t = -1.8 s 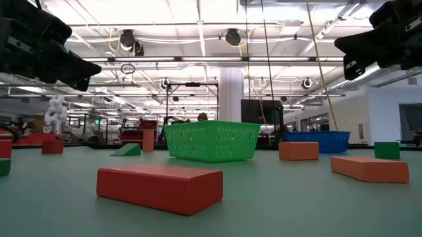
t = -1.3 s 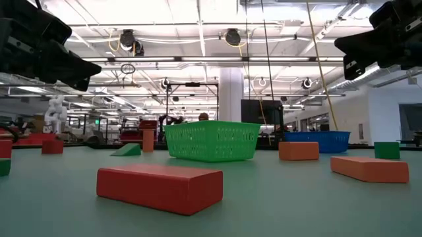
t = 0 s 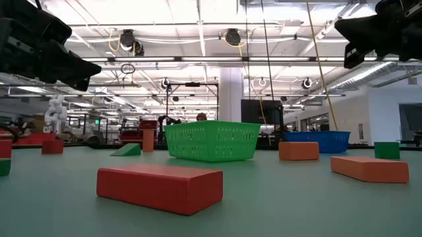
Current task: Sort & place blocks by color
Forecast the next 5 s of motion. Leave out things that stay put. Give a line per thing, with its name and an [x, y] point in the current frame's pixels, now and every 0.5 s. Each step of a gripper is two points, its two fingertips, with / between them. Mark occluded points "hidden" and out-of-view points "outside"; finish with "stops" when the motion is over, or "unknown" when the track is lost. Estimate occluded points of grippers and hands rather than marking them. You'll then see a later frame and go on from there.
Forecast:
robot's left gripper: [100, 70]/[99, 70] [104, 45]/[104, 45] [104, 31]/[103, 30] [103, 38]/[103, 37] [118, 27]/[111, 15] [123, 80]/[132, 73] [67, 103]/[76, 107] [41, 136]/[53, 140] [49, 138]/[61, 141] [43, 145]/[61, 149] [43, 150]/[61, 153]
robot's right gripper: [336, 29]/[336, 29] [317, 42]/[318, 43] [295, 48]/[298, 51] [271, 72]/[273, 73] [262, 81]/[263, 81] [240, 75]/[242, 76] [234, 47]/[236, 49] [237, 35]/[239, 37] stops

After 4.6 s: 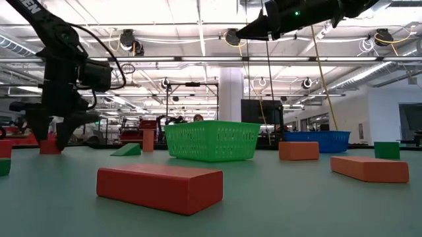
small red block: [51, 147] [50, 147] [50, 147] [53, 147] [66, 147] stops
robot's left gripper: [42, 147]/[60, 151] [43, 150]/[61, 153] [43, 150]/[61, 153] [43, 150]/[61, 153] [92, 144]/[108, 141] [138, 113]/[149, 108] [173, 75]/[178, 68] [170, 56]/[174, 48] [171, 48]/[174, 38] [171, 48]/[174, 38] [170, 52]/[173, 42]
robot's right gripper: [237, 35]/[239, 37] [237, 35]/[239, 37] [237, 37]/[239, 38] [237, 37]/[239, 38] [255, 72]/[260, 71] [262, 107]/[268, 106] [287, 130]/[295, 130] [293, 135]/[303, 134] [296, 146]/[306, 145] [294, 158]/[304, 157] [284, 137]/[288, 137]

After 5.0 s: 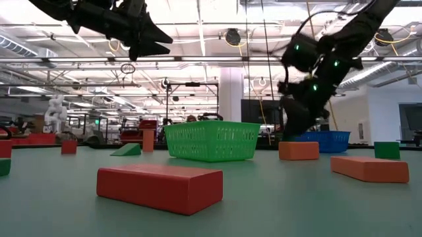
green block: [288, 138] [241, 72] [218, 97] hidden hidden hidden hidden hidden hidden hidden hidden
robot's left gripper: [170, 52]/[173, 42] [169, 53]/[172, 44] [168, 57]/[172, 47] [168, 57]/[172, 47] [167, 59]/[171, 50] [163, 64]/[169, 56] [163, 65]/[168, 57] [164, 61]/[169, 56] [176, 34]/[176, 31] [191, 38]/[193, 38] [197, 39]/[199, 39]
robot's right gripper: [284, 137]/[288, 137] [237, 70]/[240, 77] [215, 98]/[218, 103] [214, 103]/[217, 108] [216, 97]/[226, 102] [239, 130]/[250, 130] [239, 153]/[249, 151] [228, 123]/[231, 121] [208, 55]/[210, 55] [207, 46]/[209, 47] [207, 46]/[208, 47]

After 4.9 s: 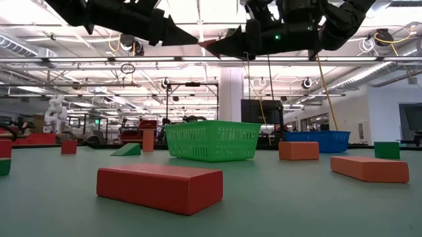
orange triangular block: [211, 47] [210, 47] [210, 41] [210, 38] [210, 38] [208, 39] [208, 39] [181, 38] [146, 36] hidden hidden
robot's left gripper: [197, 40]/[200, 41] [195, 37]/[196, 36] [199, 35]/[199, 33] [203, 39]/[204, 38] [204, 35]/[205, 33] [204, 34]/[205, 32] [203, 31]/[203, 30] [191, 32]/[192, 31] [149, 35]/[147, 26] [11, 40]/outside outside
robot's right gripper: [207, 46]/[208, 47] [207, 47]/[208, 49] [206, 40]/[208, 42] [206, 38]/[207, 40] [206, 37]/[207, 40] [206, 38]/[208, 40] [206, 40]/[209, 44] [207, 48]/[209, 49] [211, 55]/[216, 53] [216, 55]/[224, 51] [218, 49]/[225, 46]

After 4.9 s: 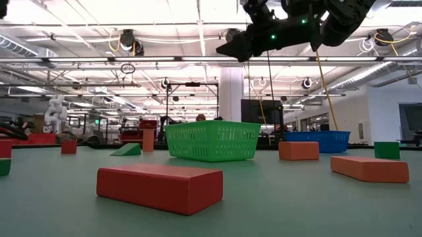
red rectangular block: [3, 149] [3, 149] [3, 149] [2, 149] [1, 149] [94, 106] [188, 52] [212, 44] stops
robot's left gripper: outside outside outside outside outside [116, 105]/[120, 100] [196, 49]/[198, 43] [213, 47]/[215, 43] [215, 42]/[216, 36] stops
robot's right gripper: [218, 50]/[225, 47] [218, 49]/[225, 46] [217, 47]/[225, 45] [217, 47]/[225, 45] [217, 47]/[225, 45] [219, 36]/[227, 36] [220, 13]/[224, 23] [215, 13]/[217, 25] [211, 17]/[213, 29] [202, 18]/[203, 31] [202, 26]/[202, 32]

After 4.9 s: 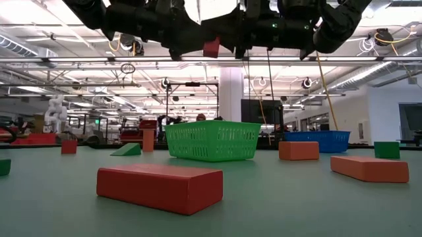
red rectangular block: [212, 40] [214, 47] [229, 84] [265, 113] [292, 120] hidden hidden hidden hidden hidden hidden
robot's left gripper: [215, 44]/[215, 38] [206, 56]/[211, 44] [172, 54]/[179, 47] [166, 59]/[172, 55] [156, 67]/[164, 65] [146, 72]/[158, 71] [147, 98]/[159, 99] [144, 114]/[156, 114] [147, 130]/[159, 130] [144, 138]/[156, 139] [146, 137]/[152, 138]
robot's right gripper: [202, 25]/[202, 32] [204, 36]/[205, 39] [220, 82]/[223, 82] [257, 115]/[261, 112] [286, 121]/[290, 117] [293, 126]/[304, 118] [267, 114]/[281, 105] [232, 86]/[246, 82] [229, 82]/[243, 80] stops

